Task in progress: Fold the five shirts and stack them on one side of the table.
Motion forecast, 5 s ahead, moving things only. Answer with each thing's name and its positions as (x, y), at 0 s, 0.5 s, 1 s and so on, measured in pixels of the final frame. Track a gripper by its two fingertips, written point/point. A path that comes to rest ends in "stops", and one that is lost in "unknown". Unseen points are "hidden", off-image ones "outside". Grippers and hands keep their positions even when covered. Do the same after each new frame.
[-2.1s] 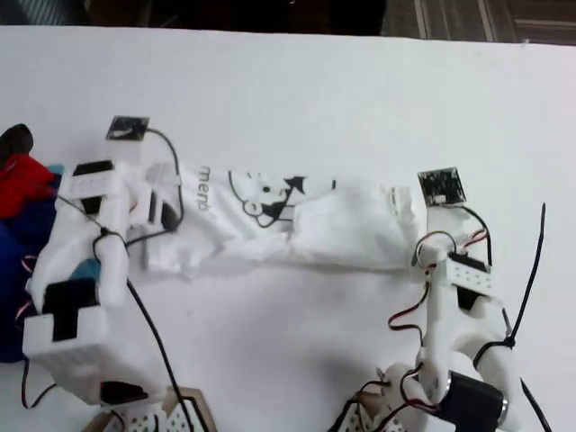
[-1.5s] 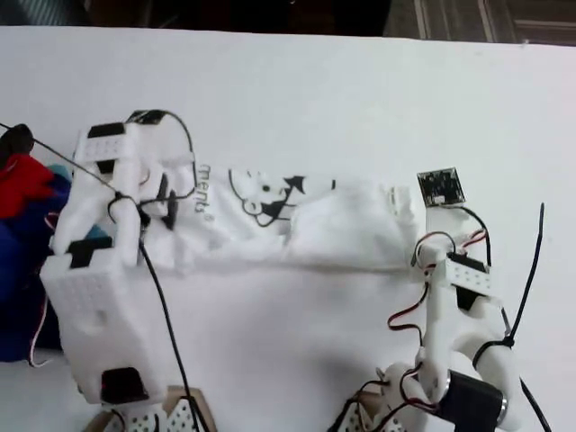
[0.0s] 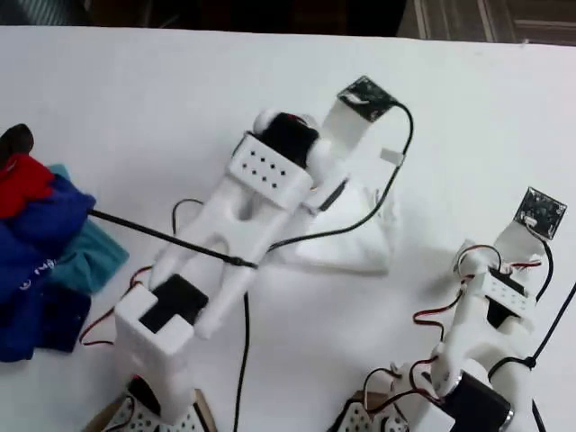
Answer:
white printed shirt: (319, 215) (328, 217) (331, 220) (331, 220) (331, 220) (331, 220) (331, 220) (331, 220) stops
left gripper: (317, 192)/(324, 197) (351, 191)/(358, 197) (363, 203)/(370, 209) (328, 196)/(336, 201) (294, 190)/(302, 194) (279, 191)/(287, 194) (273, 187)/(281, 191) (283, 186)/(291, 190) (294, 189)/(302, 193) (267, 170)/(276, 173) (215, 155)/(224, 157)
right gripper: (460, 263)/(468, 267) (460, 263)/(468, 267) (460, 263)/(468, 267) (460, 263)/(468, 267) (460, 263)/(468, 267) (460, 263)/(468, 267) (460, 263)/(468, 267) (460, 263)/(468, 267) (460, 262)/(468, 267) (433, 244)/(441, 246) (376, 232)/(385, 231)

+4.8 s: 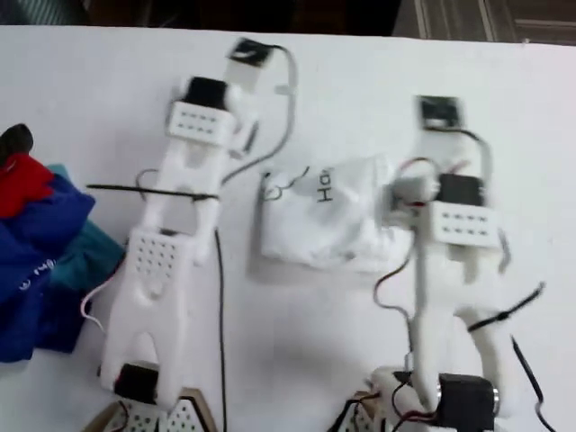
left gripper: (234, 157)/(243, 159) (185, 153)/(194, 154) (187, 153)/(196, 154) (200, 157)/(209, 159) (231, 168)/(240, 171) (257, 200)/(266, 204) (280, 246)/(288, 250) (287, 247)/(295, 251) (279, 225)/(287, 230) (284, 208)/(292, 212) (279, 201)/(288, 204)
right gripper: (392, 216)/(401, 216) (352, 257)/(361, 254) (355, 242)/(364, 240) (362, 222)/(371, 220) (375, 195)/(384, 193) (379, 183)/(388, 182) (377, 182)/(386, 182) (392, 186)/(401, 187) (395, 194)/(404, 195) (374, 246)/(383, 245) (378, 254)/(387, 253)

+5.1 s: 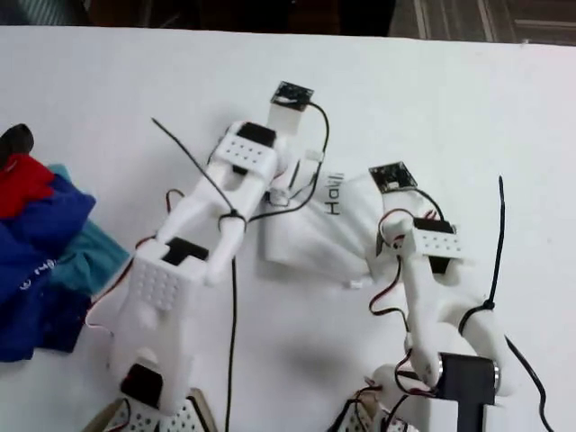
white printed shirt: (334, 226) (334, 226) (334, 226) (334, 226) (344, 218) (373, 204) (438, 178) (469, 172) (472, 174) stops
left gripper: (277, 200)/(286, 203) (265, 175)/(274, 177) (205, 168)/(216, 170) (146, 162)/(157, 163) (131, 206)/(142, 206) (114, 241)/(125, 241) (95, 258)/(106, 258) (87, 266)/(98, 265) outside outside outside
right gripper: (380, 254)/(389, 253) (399, 232)/(409, 232) (381, 231)/(398, 229) (364, 229)/(388, 226) (378, 219)/(392, 218) (409, 205)/(417, 206) (476, 184)/(483, 187) (503, 179)/(510, 183) (502, 170)/(513, 175) (498, 153)/(516, 160) (494, 135)/(519, 145)

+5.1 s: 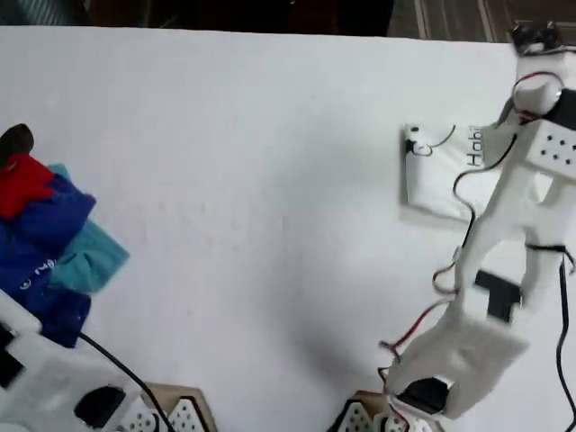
red shirt: (20, 186) (82, 162) (144, 138) (222, 137) (283, 194) (284, 211) (282, 211) (281, 209) (279, 207) (278, 205) (276, 203)
left gripper: outside outside outside (162, 120)/(171, 127) (249, 157)/(257, 164) (252, 150)/(282, 153) (207, 156)/(247, 155) (143, 189)/(178, 186) (79, 222)/(108, 217) (71, 236)/(100, 230) (76, 245)/(106, 239)
right gripper: (493, 131)/(519, 142) (449, 194)/(470, 200) (406, 257)/(420, 258) (371, 307)/(381, 304) (378, 303)/(388, 301) (383, 301)/(392, 300) (368, 298)/(378, 296) (343, 293)/(353, 290) (318, 289)/(328, 284) (307, 269)/(317, 264) (300, 245)/(310, 240)

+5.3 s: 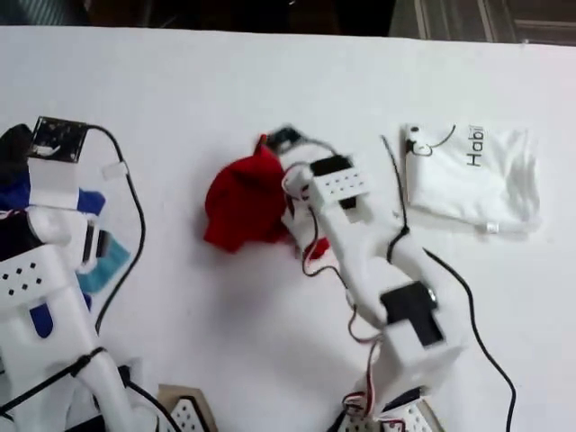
red shirt: (275, 202) (268, 186) (273, 175) (297, 172) (322, 169) (331, 168) (334, 167) (335, 164) (326, 174) (267, 185) (250, 210)
left gripper: (79, 250)/(110, 244) (89, 258)/(119, 255) (125, 257)/(154, 259) (201, 244)/(230, 252) (276, 232)/(305, 245) (317, 227)/(345, 242) (328, 232)/(353, 247) (340, 248)/(347, 255) (290, 232)/(298, 238) (181, 233)/(188, 240) (148, 262)/(155, 268)
right gripper: (296, 230)/(306, 226) (295, 193)/(305, 188) (308, 163)/(317, 158) (341, 142)/(351, 139) (374, 122)/(384, 121) (387, 113)/(397, 113) (390, 112)/(400, 112) (390, 112)/(400, 112) (389, 121)/(399, 121) (369, 148)/(378, 146) (337, 214)/(347, 212)

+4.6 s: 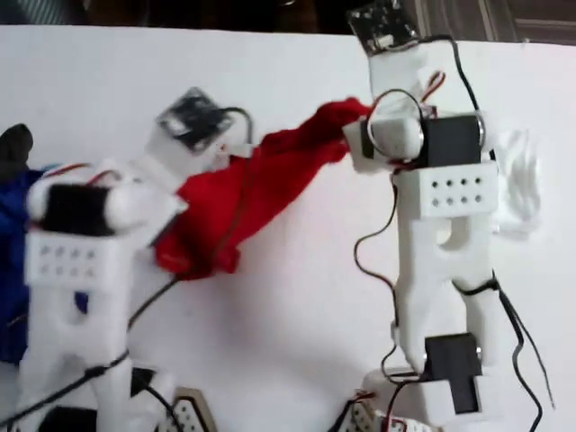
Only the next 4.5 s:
red shirt: (255, 187) (249, 216) (255, 223) (255, 223) (255, 223) (260, 220) (286, 194) (301, 179) stops
left gripper: (159, 233)/(167, 240) (145, 269)/(152, 274) (136, 274)/(143, 279) (136, 274)/(143, 279) (136, 274)/(143, 279) (136, 273)/(143, 278) (143, 217)/(150, 223) (160, 201)/(167, 207) (162, 209)/(168, 215) (162, 211)/(168, 217)
right gripper: (364, 153)/(374, 151) (330, 229)/(340, 227) (330, 234)/(353, 225) (303, 216)/(325, 208) (276, 198)/(298, 190) (289, 170)/(303, 166) (355, 125)/(364, 125) (383, 120)/(392, 121) (390, 110)/(399, 111) (391, 120)/(407, 122)

